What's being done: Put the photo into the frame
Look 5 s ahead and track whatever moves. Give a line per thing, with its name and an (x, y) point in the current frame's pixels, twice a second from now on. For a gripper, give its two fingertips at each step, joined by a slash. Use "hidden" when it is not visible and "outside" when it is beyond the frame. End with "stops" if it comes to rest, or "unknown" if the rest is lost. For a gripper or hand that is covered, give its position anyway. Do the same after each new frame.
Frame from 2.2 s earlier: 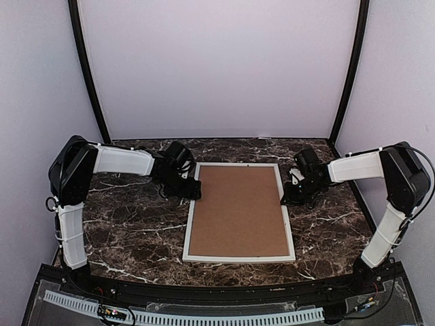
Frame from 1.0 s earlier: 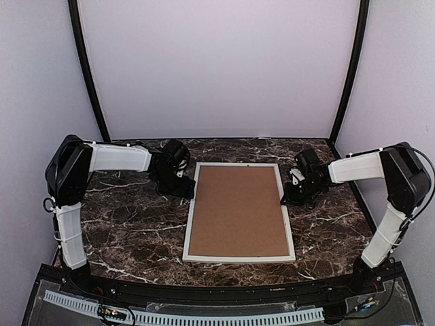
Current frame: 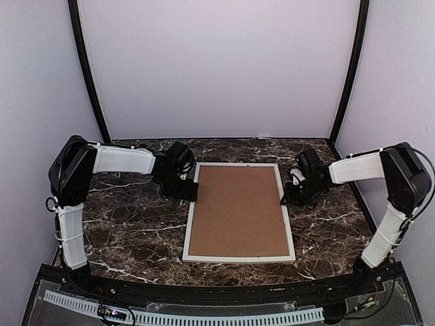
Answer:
robot's left gripper: (176, 196)/(196, 200) (177, 194)/(197, 199) (179, 185)/(199, 190) (168, 203)/(189, 207) (171, 213)/(192, 217) (166, 218)/(187, 223) (167, 219)/(188, 223) (169, 219)/(190, 223) (172, 220)/(193, 225) (175, 218)/(196, 224) (176, 199)/(198, 205)
robot's right gripper: (281, 203)/(284, 204) (281, 203)/(284, 204) (281, 203)/(284, 204) (281, 203)/(284, 203) (280, 203)/(283, 203) (280, 203)/(283, 203) (280, 203)/(283, 203) (280, 203)/(283, 203) (280, 203)/(283, 203) (279, 203)/(285, 204) (280, 206)/(292, 208)

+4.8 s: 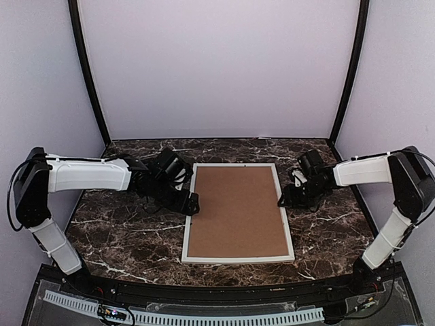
robot's left gripper: (176, 205)/(198, 210) (172, 197)/(193, 202) (177, 207)/(191, 209) (186, 206)/(194, 208) (188, 206)/(194, 207) stops
robot's right gripper: (279, 204)/(290, 206) (286, 214)/(296, 216) (286, 215)/(296, 217) (285, 217)/(295, 219) (286, 216)/(295, 217) (289, 221)/(298, 222) (288, 224)/(297, 225) (287, 226)/(296, 226) (286, 229)/(295, 229) (285, 229)/(293, 229) (281, 229)/(289, 230)

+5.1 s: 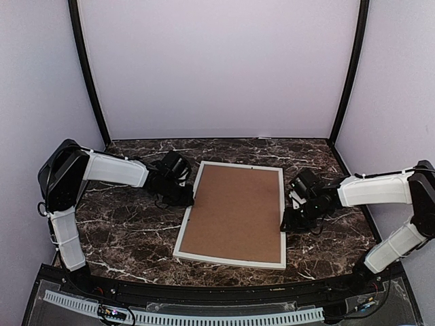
white picture frame with brown backing: (237, 206) (237, 206) (240, 208) (241, 208) (237, 208) (226, 212) (217, 213) (216, 213) (217, 213) (217, 220) (217, 223)
robot's left gripper: (189, 204)/(193, 204) (189, 204)/(193, 204) (192, 205)/(196, 205) (193, 206)/(197, 206) (185, 208)/(200, 209) (176, 187)/(194, 192) (174, 178)/(190, 185) (177, 178)/(185, 181) (175, 181)/(179, 181) (164, 196)/(167, 196) (158, 201)/(171, 201)
robot's right gripper: (280, 230)/(289, 230) (277, 230)/(285, 230) (276, 221)/(289, 222) (282, 223)/(293, 224) (283, 220)/(287, 220) (275, 211)/(278, 210) (258, 204)/(264, 201) (265, 201)/(272, 198) (274, 199)/(284, 198) (283, 218)/(299, 221) (281, 229)/(297, 234)

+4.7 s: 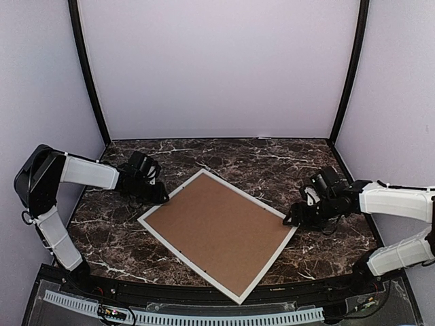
white picture frame with brown backing: (217, 222) (216, 223) (226, 212) (235, 215) stops
robot's left gripper: (161, 200)/(168, 199) (160, 201)/(173, 200) (162, 206)/(171, 207) (169, 219)/(181, 220) (164, 196)/(180, 197) (159, 193)/(175, 194) (157, 201)/(173, 203) (159, 203)/(175, 205) (161, 204)/(177, 206) (163, 205)/(180, 207) (162, 208)/(178, 209)
robot's right gripper: (284, 223)/(300, 227) (278, 226)/(294, 232) (274, 195)/(289, 200) (281, 189)/(298, 192) (293, 213)/(305, 215) (295, 215)/(298, 216) stops

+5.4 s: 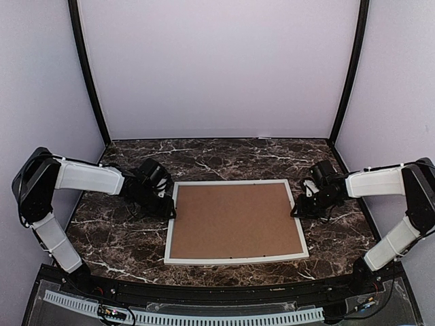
robot's left gripper: (165, 215)/(175, 216) (170, 217)/(175, 216) (171, 216)/(176, 216) (171, 216)/(176, 216) (171, 216)/(176, 215) (171, 216)/(176, 215) (171, 216)/(176, 215) (171, 216)/(176, 215) (169, 216)/(178, 215) (163, 210)/(180, 209) (168, 197)/(184, 198)
robot's right gripper: (292, 214)/(299, 216) (289, 195)/(302, 197) (294, 197)/(307, 198) (293, 198)/(306, 198) (293, 200)/(304, 201) (292, 200)/(303, 201) (286, 202)/(297, 202) (283, 202)/(294, 203) (288, 203)/(303, 205) (295, 226)/(309, 229) (296, 227)/(303, 229)

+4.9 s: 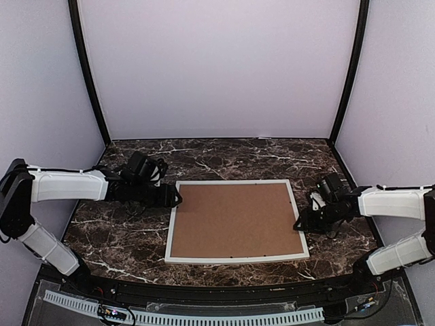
white picture frame with brown backing: (235, 215) (224, 209) (219, 203) (218, 202) (217, 201) (217, 202) (217, 202) (215, 196) (212, 189) (203, 183) (193, 177)
robot's left gripper: (165, 201)/(181, 200) (185, 193)/(201, 200) (228, 212)/(241, 233) (242, 224)/(249, 250) (237, 222)/(243, 246) (233, 222)/(238, 243) (233, 227)/(237, 242) (229, 225)/(231, 236) (229, 209)/(230, 216) (225, 189)/(226, 196) (208, 152)/(210, 158)
robot's right gripper: (295, 227)/(304, 230) (289, 217)/(293, 218) (280, 206)/(284, 206) (280, 204)/(283, 205) (281, 204)/(284, 205) (281, 206)/(284, 206) (280, 209)/(285, 210) (281, 203)/(290, 204) (282, 183)/(292, 184) (285, 156)/(296, 157) (278, 140)/(291, 138)

